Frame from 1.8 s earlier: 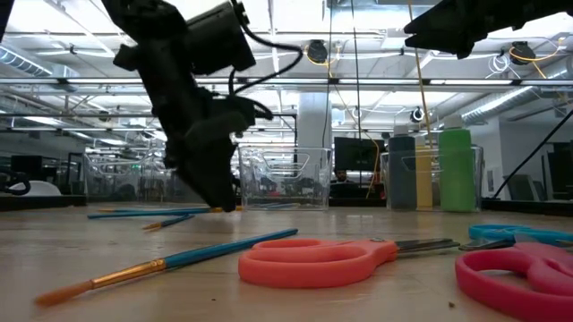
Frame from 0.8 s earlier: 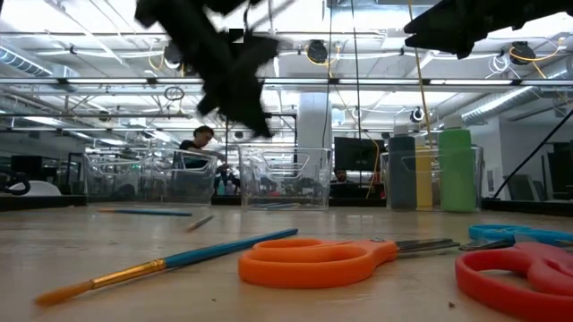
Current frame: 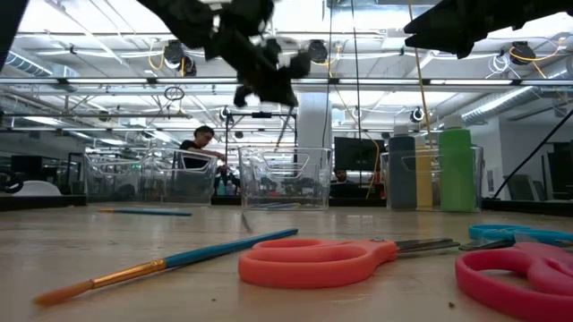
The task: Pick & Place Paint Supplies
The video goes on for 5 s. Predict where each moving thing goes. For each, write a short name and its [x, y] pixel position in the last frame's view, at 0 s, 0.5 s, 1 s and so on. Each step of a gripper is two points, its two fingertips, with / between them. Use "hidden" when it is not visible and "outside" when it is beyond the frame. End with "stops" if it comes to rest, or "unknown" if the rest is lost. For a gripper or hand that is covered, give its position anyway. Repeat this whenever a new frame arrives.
blue paintbrush: [285, 127] [288, 164] [278, 198] [275, 205] stops
blue paintbrush: [245, 223] [267, 222] [283, 222] stops
robot's left gripper: [297, 106]/[298, 105] [297, 154]/[300, 153] [298, 139]/[310, 134] [250, 97]/[257, 88] [183, 140]/[182, 138] [113, 195]/[109, 199] [106, 216]/[99, 220] [104, 219]/[99, 222] [131, 204]/[123, 214] [130, 214]/[129, 220] [142, 203]/[156, 200]

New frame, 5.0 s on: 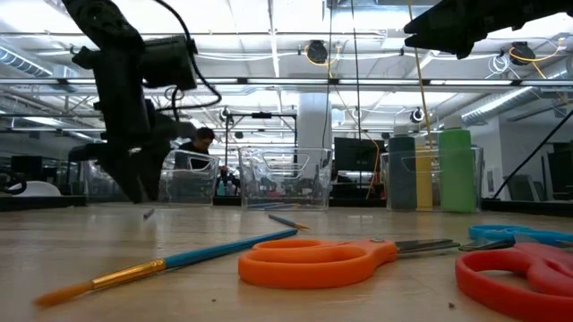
blue paintbrush: [149, 214] [147, 214] [146, 214] [144, 213] [202, 149] [251, 107] [265, 149] [274, 191] [276, 205] stops
robot's left gripper: [142, 203]/[156, 200] [136, 209]/[154, 207] [128, 225]/[144, 224] [135, 225]/[136, 225] [199, 157]/[199, 157] [260, 92]/[260, 92] [280, 141]/[280, 141] [277, 163]/[277, 163] [265, 141]/[279, 136] [190, 139]/[208, 138] [185, 163]/[203, 164]

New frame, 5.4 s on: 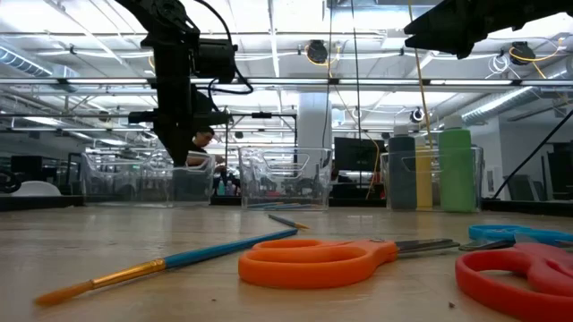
blue paintbrush with gold ferrule: [168, 263] [168, 263] [168, 263] [168, 263] [168, 263] [168, 263] [168, 263] [168, 263] [166, 262] [153, 252] [124, 236]
robot's left gripper: [174, 167]/[176, 167] [159, 167]/[160, 167] [153, 168]/[154, 168] [150, 167]/[153, 168] [147, 165]/[157, 169] [182, 123]/[197, 119] [267, 42]/[271, 14] [255, 137]/[232, 119] [256, 238]/[196, 255] [204, 262]/[153, 292] [195, 169]/[201, 154]
robot's right gripper: [408, 31]/[409, 42] [408, 31]/[409, 43] [408, 31]/[409, 43] [408, 31]/[409, 43] [408, 32]/[409, 43] [408, 33]/[410, 44] [407, 35]/[409, 46] [403, 37]/[405, 47] [401, 37]/[402, 48] [402, 37]/[402, 51] [402, 39]/[402, 53]

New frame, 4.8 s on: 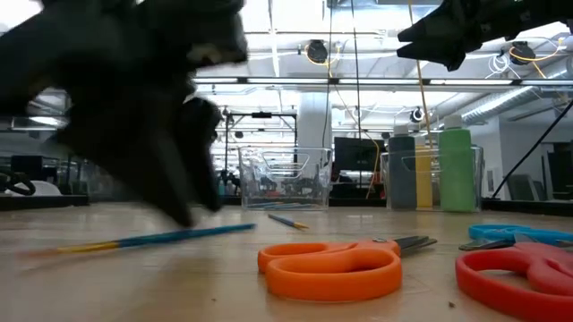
blue paintbrush with gold ferrule: [140, 241] [99, 228] [81, 225] [79, 225] [104, 223] [230, 191] [358, 72] [316, 61] [293, 136] [280, 157] [285, 204]
robot's left gripper: [220, 203]/[191, 214] [21, 212]/[23, 217] outside outside/[7, 264] [33, 254]/[34, 254] [187, 176]/[187, 176] [306, 114]/[306, 114] [301, 79]/[301, 79] [273, 147]/[273, 147] [267, 151]/[270, 150] [265, 149]/[279, 146]
robot's right gripper: [402, 38]/[401, 51] [402, 40]/[402, 54] [402, 41]/[402, 54] [403, 41]/[402, 55] [403, 42]/[402, 56] [402, 42]/[402, 55] [401, 45]/[401, 59] [396, 35]/[396, 48] [379, 39]/[383, 43] [372, 56]/[377, 58] [372, 54]/[377, 58]

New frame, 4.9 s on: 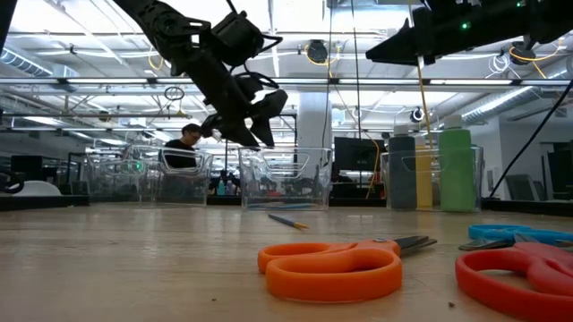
robot's left gripper: [262, 150]/[275, 147] [289, 107]/[302, 97] [311, 54]/[320, 36] outside outside [317, 85]/[292, 74] [309, 182]/[290, 195] [306, 203]/[291, 218] [296, 219]/[284, 230] [282, 233]/[282, 233] [276, 238]/[277, 238]
robot's right gripper: [372, 55]/[377, 58] [370, 45]/[372, 53] [377, 27]/[371, 44] [388, 1]/[378, 22] [386, 0]/[376, 23] outside/[375, 20] outside stops

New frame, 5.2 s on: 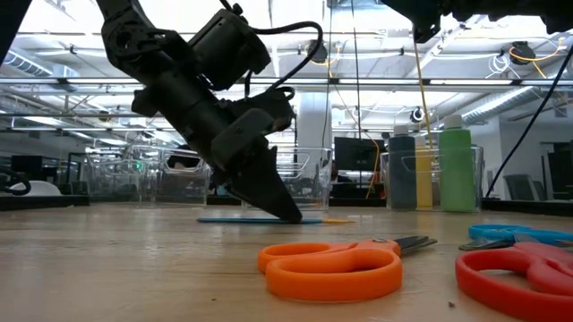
blue paintbrush: [274, 221] [274, 221] [274, 221] [274, 221] [273, 220] [295, 142] [299, 75] [284, 52] [288, 113] [293, 172] [286, 206]
robot's left gripper: [277, 238]/[278, 238] [300, 205]/[301, 209] [337, 199]/[344, 204] [350, 224]/[356, 231] [342, 243]/[343, 244] [364, 108]/[364, 108] outside [303, 10]/[303, 10] [304, 97]/[304, 97] [300, 140]/[302, 139] [300, 115]/[314, 106]
robot's right gripper: outside outside outside outside outside outside outside outside outside outside outside/[404, 7]

